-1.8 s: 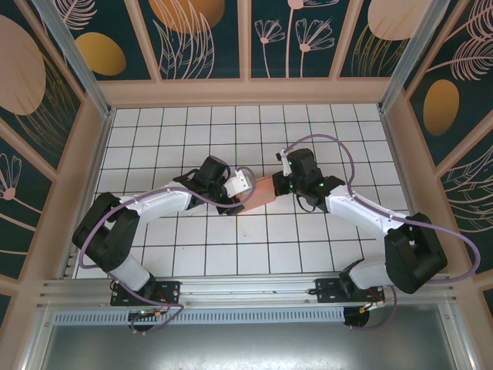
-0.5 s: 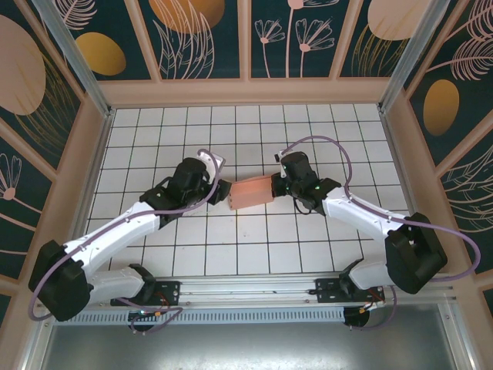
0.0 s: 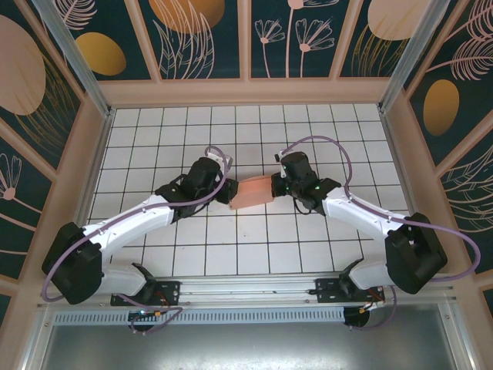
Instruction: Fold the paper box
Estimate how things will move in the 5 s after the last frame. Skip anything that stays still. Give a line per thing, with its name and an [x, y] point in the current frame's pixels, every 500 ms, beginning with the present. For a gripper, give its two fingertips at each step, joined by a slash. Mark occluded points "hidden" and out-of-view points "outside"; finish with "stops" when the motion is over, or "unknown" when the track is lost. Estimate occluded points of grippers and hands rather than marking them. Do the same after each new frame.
robot's left gripper: [227, 182]/[235, 184] [226, 186]/[234, 188] [226, 186]/[233, 187] [229, 185]/[231, 186] [229, 184]/[232, 184] [229, 184]/[234, 184] [225, 179]/[239, 178] [221, 171]/[236, 169] [225, 181]/[239, 179] stops
robot's right gripper: [275, 179]/[275, 179] [275, 179]/[276, 179] [276, 179]/[276, 179] [276, 179]/[276, 179] [276, 179]/[276, 179] [276, 178]/[276, 178] [274, 179]/[274, 179] [274, 179]/[274, 179] [274, 180]/[274, 180] [271, 181]/[279, 179] [272, 172]/[288, 170]

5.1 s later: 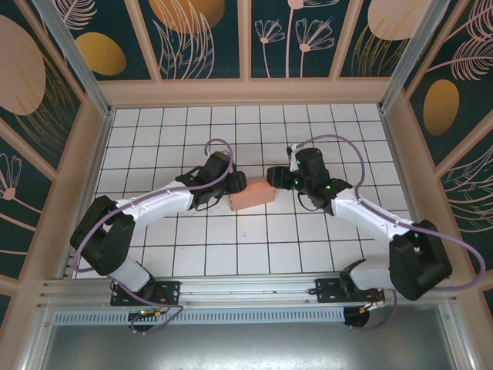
pink paper box: [252, 193] [253, 193] [253, 194] [253, 193] [255, 191] [256, 187] [257, 189] [258, 188] [258, 187] [256, 185] [254, 183]
robot's left gripper: [228, 183]/[241, 181] [230, 183]/[243, 180] [222, 180]/[244, 177] [222, 194]/[237, 188] [231, 195]/[238, 192] [235, 190]/[237, 189] [236, 188]/[238, 187] [227, 189]/[242, 184] [239, 153]/[260, 165] [262, 171]/[268, 188] [257, 177]/[260, 188]
robot's right gripper: [270, 173]/[285, 172] [273, 176]/[281, 177] [273, 177]/[281, 178] [272, 176]/[281, 177] [273, 176]/[280, 177] [277, 174]/[277, 174] [276, 176]/[280, 177] [272, 172]/[283, 174] [293, 165]/[309, 171] [306, 181]/[322, 187] [303, 181]/[318, 187]

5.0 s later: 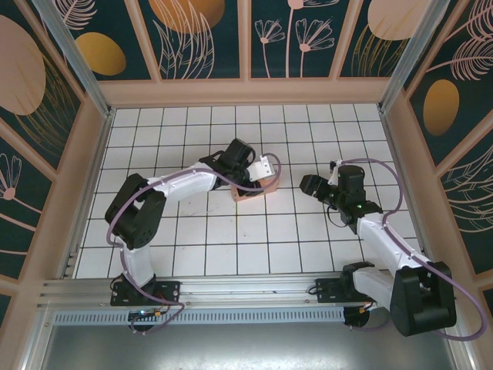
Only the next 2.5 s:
pink paper box: [254, 183] [250, 174] stops
robot's left gripper: [257, 177]/[261, 188] [250, 171]/[252, 182] [254, 165]/[255, 186] [224, 147]/[244, 170] [145, 166]/[174, 168] [133, 173]/[161, 170]
robot's right gripper: [303, 181]/[318, 187] [301, 182]/[316, 188] [300, 183]/[314, 189] [307, 171]/[327, 177] [345, 165]/[369, 174] [341, 166]/[366, 173]

